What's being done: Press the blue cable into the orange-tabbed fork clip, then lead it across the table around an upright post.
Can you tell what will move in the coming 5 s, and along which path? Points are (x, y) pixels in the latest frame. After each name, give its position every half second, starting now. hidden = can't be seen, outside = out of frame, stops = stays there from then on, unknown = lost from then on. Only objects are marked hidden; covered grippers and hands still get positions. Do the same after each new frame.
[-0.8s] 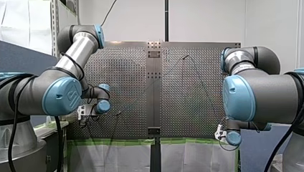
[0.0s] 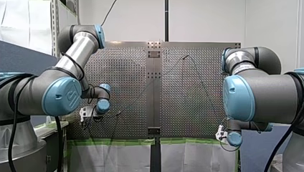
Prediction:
blue cable: (152, 87) (152, 88) (152, 90) (153, 93) stops
robot's left gripper: (97, 116) (99, 121) (102, 120) (105, 118) (108, 117) (110, 119) (115, 107) (120, 112) (115, 117) stops

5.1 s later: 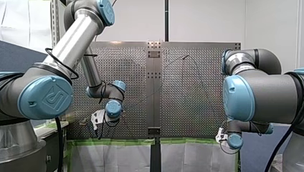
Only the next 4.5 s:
robot's left gripper: (114, 118) (116, 121) (119, 111) (134, 99) (144, 100) (148, 102) stops

